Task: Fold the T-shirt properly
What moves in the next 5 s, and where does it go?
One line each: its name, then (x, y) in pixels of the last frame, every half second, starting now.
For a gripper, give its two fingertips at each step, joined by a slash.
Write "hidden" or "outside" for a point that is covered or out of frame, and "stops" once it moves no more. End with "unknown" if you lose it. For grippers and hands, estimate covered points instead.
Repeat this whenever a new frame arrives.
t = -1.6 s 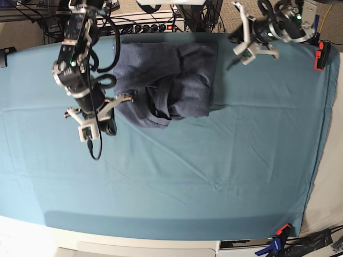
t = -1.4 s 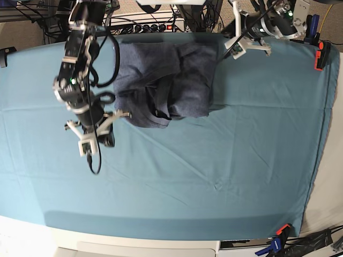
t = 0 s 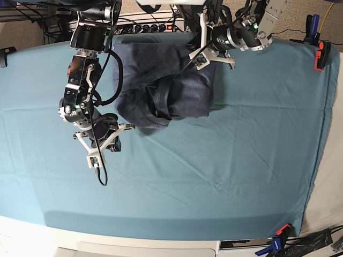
dark blue T-shirt: (165, 83) (163, 87) (163, 90) (164, 89) (165, 89) (165, 89) (164, 90) (168, 92) (184, 86) (199, 81) (197, 81)
robot's left gripper: (191, 49)/(191, 48) (192, 63)/(191, 63) (198, 90)/(197, 89) (225, 121)/(224, 120) (235, 76)/(235, 75) (208, 66)/(207, 65) (203, 84)/(203, 83) (205, 114)/(204, 113) (208, 139)/(208, 139) (261, 130)/(260, 130) (259, 103)/(258, 102)
robot's right gripper: (119, 143)/(119, 143) (123, 123)/(123, 123) (127, 114)/(127, 114) (131, 110)/(130, 110) (130, 110)/(130, 110) (130, 110)/(130, 110) (131, 110)/(131, 110) (136, 103)/(136, 103) (161, 81)/(160, 81) (168, 77)/(168, 77) (155, 82)/(155, 82)

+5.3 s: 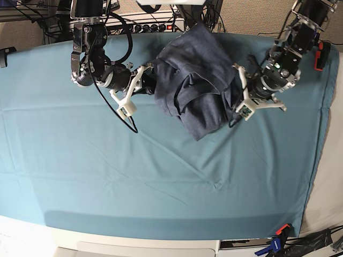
dark blue T-shirt: (196, 81) (185, 80) (184, 78) (193, 75) (202, 73) (204, 73) (204, 73) (204, 74) (205, 75) (207, 77) (208, 81)
robot's left gripper: (241, 94)/(240, 93) (218, 93)/(218, 92) (194, 112)/(194, 112) (201, 130)/(200, 129) (260, 138)/(251, 131) (235, 108)/(226, 102) (218, 108)/(209, 102) (221, 104)/(211, 98) (233, 112)/(222, 104) (211, 98)/(204, 94) (208, 117)/(206, 115)
robot's right gripper: (155, 82)/(155, 83) (155, 83)/(155, 83) (159, 75)/(159, 76) (177, 54)/(177, 55) (177, 61)/(177, 61) (177, 64)/(177, 64) stops

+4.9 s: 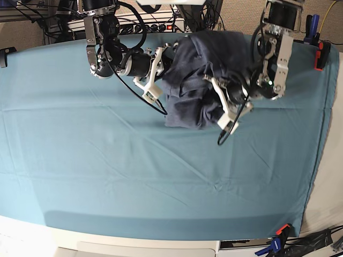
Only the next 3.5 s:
dark blue T-shirt: (208, 78) (210, 89) (211, 97) stops
robot's left gripper: (208, 107)/(206, 106) (210, 130)/(208, 129) (242, 141)/(231, 134) (291, 170)/(284, 166) (312, 111)/(311, 111) (304, 15)/(303, 15) outside outside
robot's right gripper: (177, 64)/(177, 64) (177, 65)/(177, 65) (177, 65)/(177, 65) (161, 79)/(161, 79) (67, 65)/(66, 65) (37, 10)/(37, 10) outside outside

